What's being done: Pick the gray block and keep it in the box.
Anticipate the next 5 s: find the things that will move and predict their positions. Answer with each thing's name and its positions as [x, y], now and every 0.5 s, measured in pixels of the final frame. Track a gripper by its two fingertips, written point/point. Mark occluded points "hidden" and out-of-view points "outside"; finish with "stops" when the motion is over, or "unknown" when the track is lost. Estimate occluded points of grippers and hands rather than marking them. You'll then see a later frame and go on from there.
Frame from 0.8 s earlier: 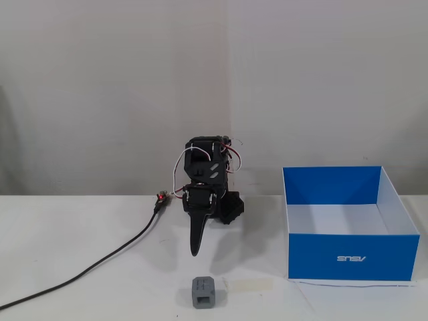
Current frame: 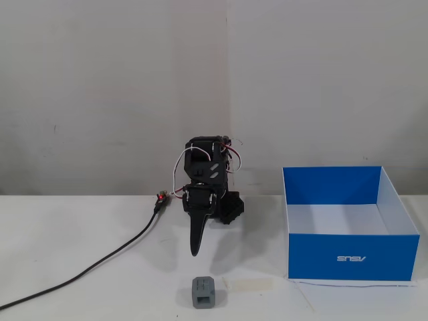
gripper: [198, 257]/[198, 257] [198, 257]/[198, 257] [198, 257]/[198, 257] [199, 257]/[199, 257] [200, 251]/[200, 251] [207, 247]/[207, 247] [208, 258]/[206, 262] [212, 273]/[211, 284] [213, 280]/[211, 292] [208, 288]/[205, 302] [209, 289]/[207, 298]

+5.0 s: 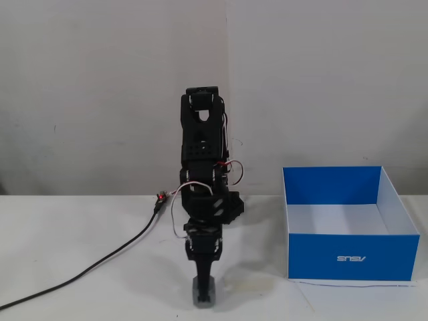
gray block: [204, 292] [269, 238] [316, 213] [330, 227] [322, 234] stops
gripper: [209, 289]/[207, 298] [256, 246]/[262, 251] [329, 191]/[343, 189] [333, 190]/[348, 189] [288, 210]/[288, 210] [199, 243]/[199, 243] [176, 253]/[176, 253] [187, 255]/[187, 255] [191, 256]/[191, 256] stops

